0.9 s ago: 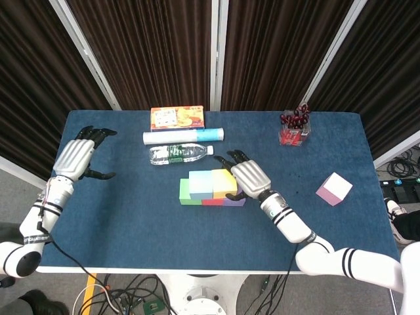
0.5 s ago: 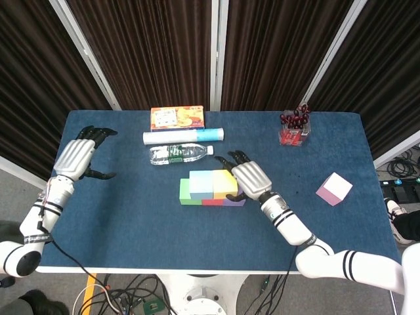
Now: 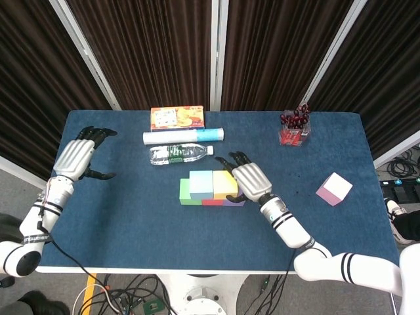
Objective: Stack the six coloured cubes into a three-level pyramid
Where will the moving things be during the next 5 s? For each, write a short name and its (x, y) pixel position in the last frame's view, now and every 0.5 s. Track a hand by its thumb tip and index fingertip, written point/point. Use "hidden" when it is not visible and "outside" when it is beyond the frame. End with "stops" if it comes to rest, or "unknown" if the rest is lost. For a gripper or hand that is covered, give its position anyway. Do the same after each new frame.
pink cube: (334, 189) (334, 189) (334, 189) (334, 189) (334, 189) (334, 189) (334, 189) (334, 188) (327, 186) (300, 185) (276, 192)
left robot hand: (115, 174)/(117, 133) (115, 175)/(117, 134) (115, 175)/(116, 134) (115, 175)/(116, 134) (107, 174)/(106, 133) (101, 177)/(100, 135) (100, 180)/(99, 138) (98, 182)/(97, 140) (97, 180)/(95, 138) (94, 179)/(92, 137) (93, 180)/(90, 137)
right robot hand: (226, 196)/(215, 157) (224, 196)/(215, 157) (224, 197)/(215, 158) (224, 199)/(214, 160) (250, 192)/(243, 150) (302, 193)/(303, 149) (327, 197)/(335, 156) (326, 198)/(338, 161) (321, 193)/(330, 157) (297, 195)/(295, 156) (278, 207)/(263, 170)

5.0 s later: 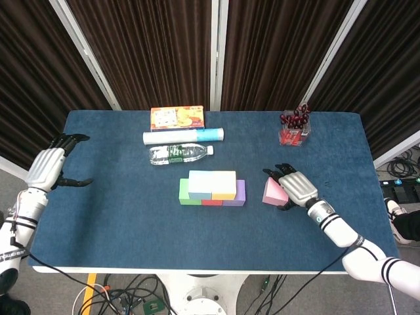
pink cube: (276, 192) (276, 192) (276, 191) (276, 184) (251, 176) (222, 174) (212, 177) stops
left robot hand: (93, 180)/(90, 137) (93, 179)/(89, 136) (91, 177)/(85, 135) (89, 178)/(85, 135) (83, 188)/(81, 147) (77, 204)/(76, 164) (77, 215)/(74, 175) stops
right robot hand: (278, 207)/(263, 170) (282, 207)/(266, 169) (276, 203)/(263, 168) (276, 197)/(263, 158) (252, 190)/(232, 151) (223, 188)/(197, 152) (214, 190)/(186, 157) (216, 190)/(189, 157) stops

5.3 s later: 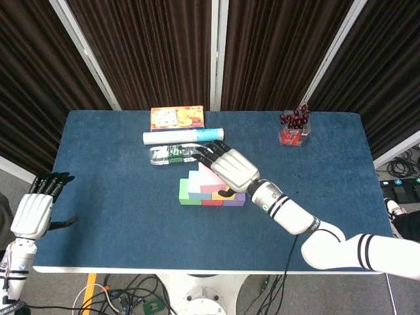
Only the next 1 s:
left robot hand: (77, 217)/(74, 177) (57, 217)/(50, 178) (45, 217)/(35, 179)
right robot hand: (219, 192)/(192, 155) (294, 203)/(289, 161) (339, 210)/(348, 165)

